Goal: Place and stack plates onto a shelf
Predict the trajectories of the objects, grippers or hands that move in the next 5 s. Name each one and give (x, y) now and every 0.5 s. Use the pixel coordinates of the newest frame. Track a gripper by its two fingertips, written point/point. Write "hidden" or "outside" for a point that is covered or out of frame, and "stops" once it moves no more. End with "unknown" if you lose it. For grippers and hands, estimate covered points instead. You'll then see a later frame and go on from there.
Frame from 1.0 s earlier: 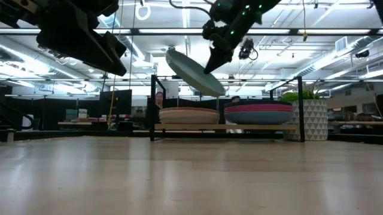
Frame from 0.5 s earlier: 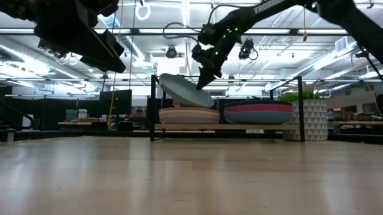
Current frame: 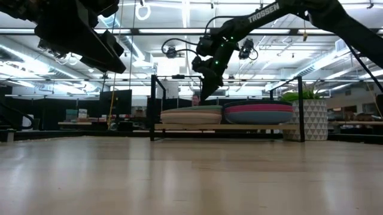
robot's left gripper: (122, 70)/(111, 61) (120, 73)/(109, 65) (118, 73)/(106, 64) (116, 74)/(104, 66) (113, 76)/(100, 72) (118, 77)/(105, 75) (120, 56)/(110, 54) (107, 60)/(98, 57) (99, 66)/(92, 64) stops
robot's right gripper: (201, 100)/(201, 100) (196, 96)/(196, 97) (211, 114)/(211, 114) (202, 103)/(203, 103) (194, 83)/(195, 84) (209, 84)/(209, 85) (238, 68)/(238, 70) (256, 61)/(255, 64) (271, 73)/(270, 75) (278, 73)/(277, 76) (276, 68)/(276, 71)

